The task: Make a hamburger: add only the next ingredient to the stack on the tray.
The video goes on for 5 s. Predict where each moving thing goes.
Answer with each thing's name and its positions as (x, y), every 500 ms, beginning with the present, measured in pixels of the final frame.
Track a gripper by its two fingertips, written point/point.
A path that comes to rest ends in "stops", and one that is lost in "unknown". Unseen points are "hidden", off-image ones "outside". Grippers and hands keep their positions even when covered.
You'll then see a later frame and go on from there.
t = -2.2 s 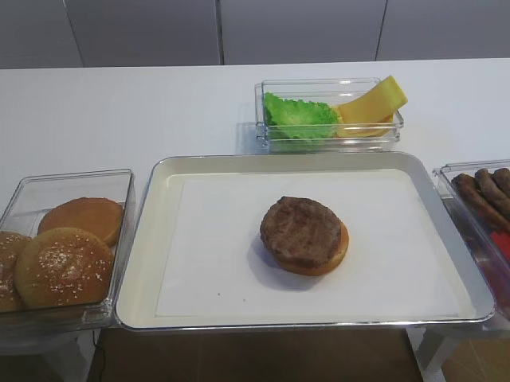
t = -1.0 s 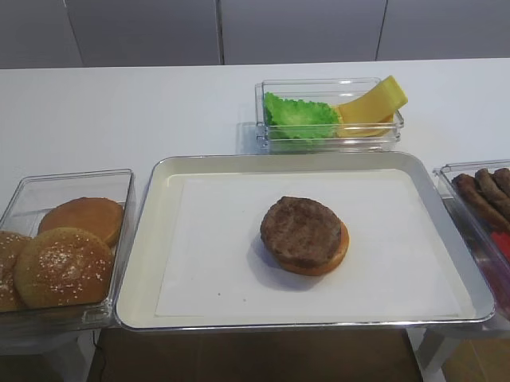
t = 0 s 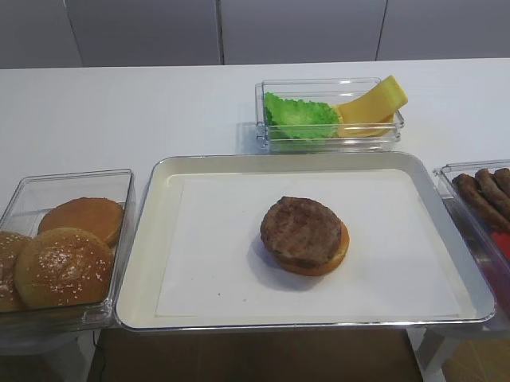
yellow cheese slice: (372, 104) (372, 104) (372, 104) (372, 104) (372, 104) (372, 104) (372, 105) (374, 104) (381, 97) (388, 89) (395, 81)
robot's right gripper: outside outside (439, 73)/(474, 76) (385, 71)/(411, 74) (376, 93)/(399, 96) (382, 94)/(400, 98) (386, 100)/(391, 101) (387, 100)/(388, 101) (388, 92)/(389, 93) (394, 70)/(395, 70) (412, 67)/(413, 67)

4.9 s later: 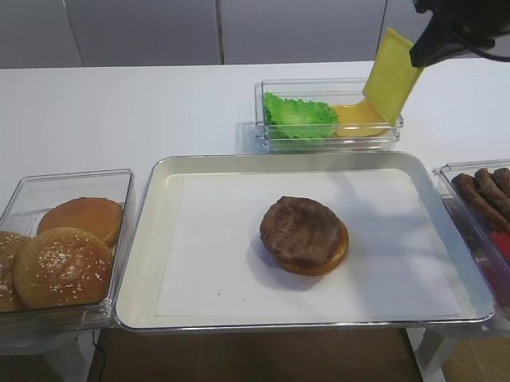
yellow cheese slice: (392, 76) (409, 108) (361, 140) (303, 173) (264, 200) (279, 212) (291, 222) (299, 226) stops
robot's right gripper: (408, 60)/(409, 60) (426, 88)/(427, 88) (406, 125)/(407, 125) (322, 149)/(323, 149) (266, 186)/(267, 186) (305, 200)/(306, 200) (323, 212)/(324, 212) (334, 215)/(335, 215) (325, 217)/(356, 204) (389, 196)/(426, 182) (505, 150)/outside

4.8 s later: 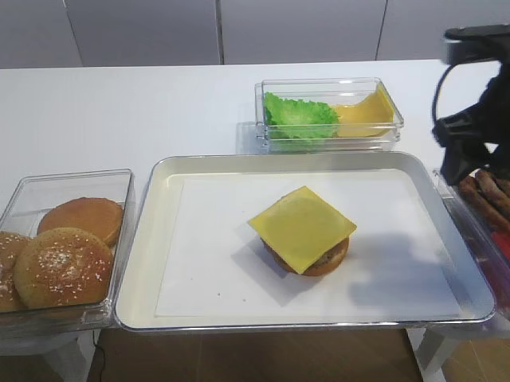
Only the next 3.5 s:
robot's right gripper: (449, 174)/(488, 168) outside outside outside stops

